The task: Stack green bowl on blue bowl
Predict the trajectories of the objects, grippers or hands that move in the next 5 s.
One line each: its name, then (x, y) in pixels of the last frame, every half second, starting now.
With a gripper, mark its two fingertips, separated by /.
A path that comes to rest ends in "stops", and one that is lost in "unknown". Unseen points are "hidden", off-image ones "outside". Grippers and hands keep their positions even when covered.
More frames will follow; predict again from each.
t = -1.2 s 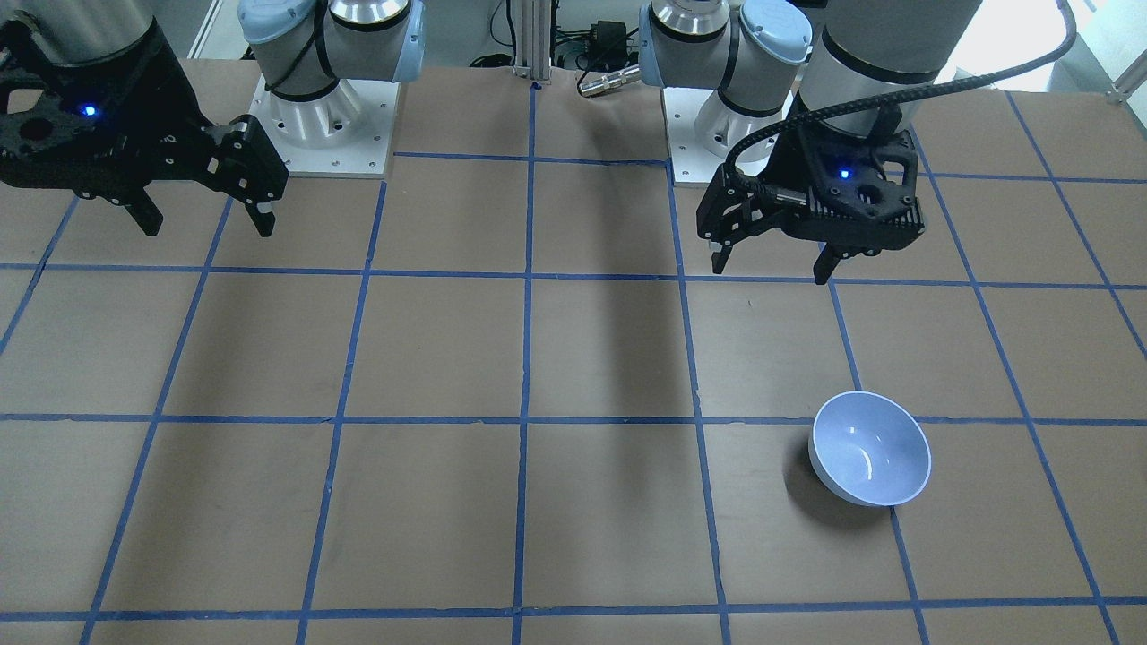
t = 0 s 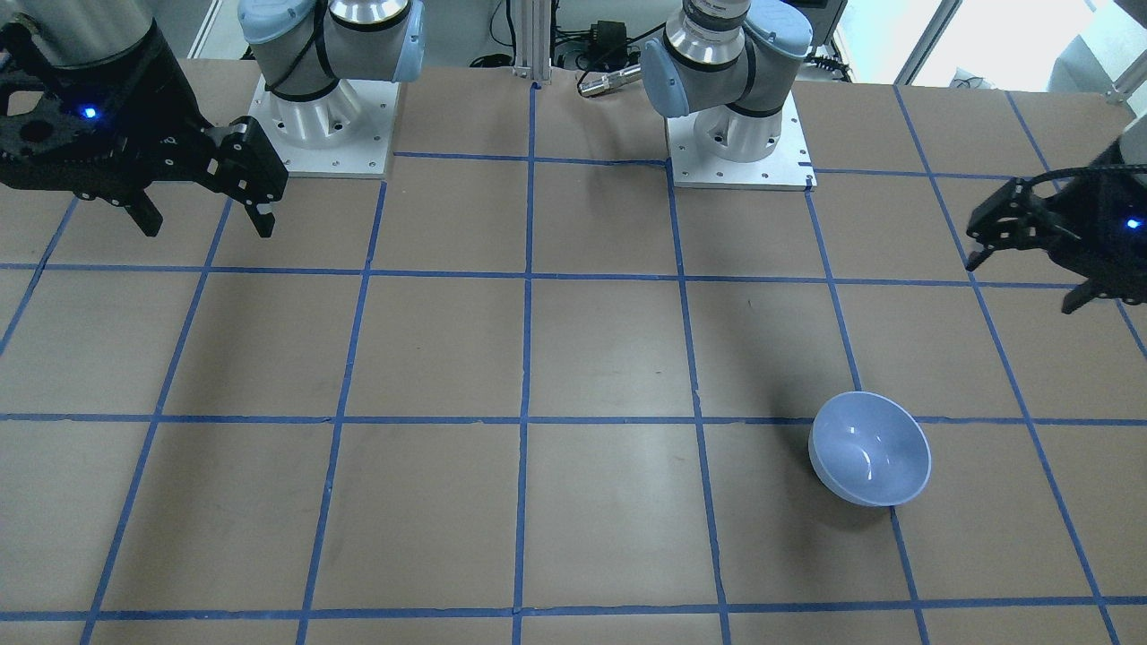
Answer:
green bowl: hidden hidden hidden hidden hidden hidden hidden hidden (1145, 448) (1057, 443) (934, 437)
robot's left gripper: (1055, 305)/(968, 267) outside/(1114, 340) outside outside outside outside outside outside outside (989, 371)/(987, 368) (879, 387)/(878, 384)

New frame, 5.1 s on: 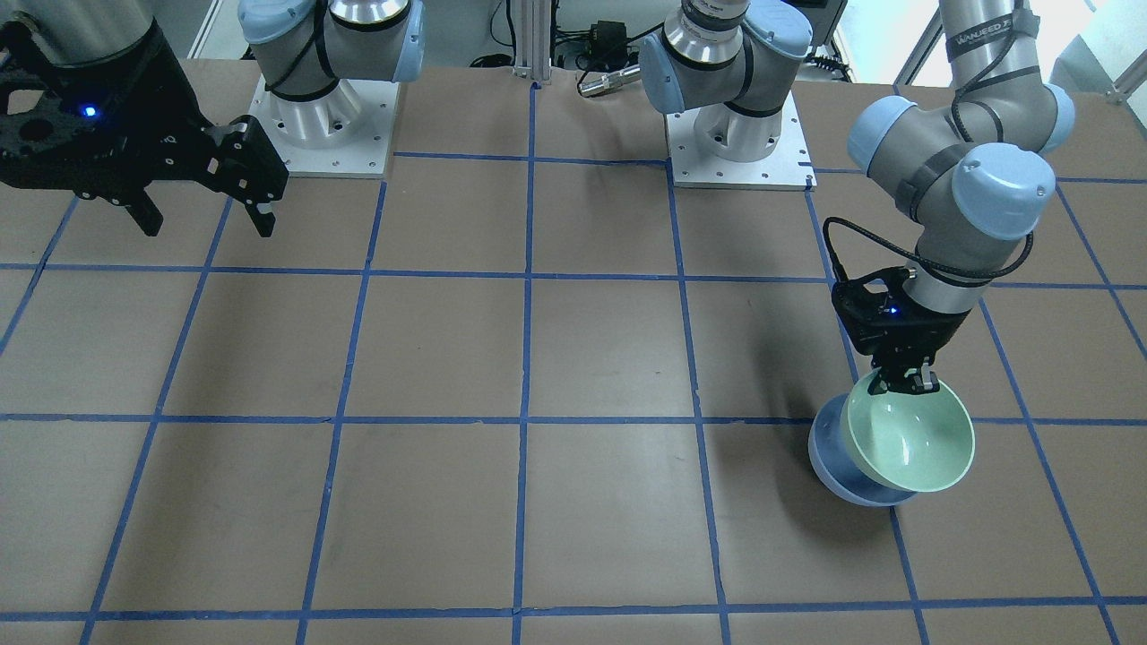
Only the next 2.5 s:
green bowl: (909, 435) (878, 443) stops
robot's left gripper: (873, 390)/(871, 387) (873, 409)/(856, 381) (930, 379)/(883, 318) (932, 294)/(856, 241) (840, 254)/(751, 234) (804, 243)/(715, 234)

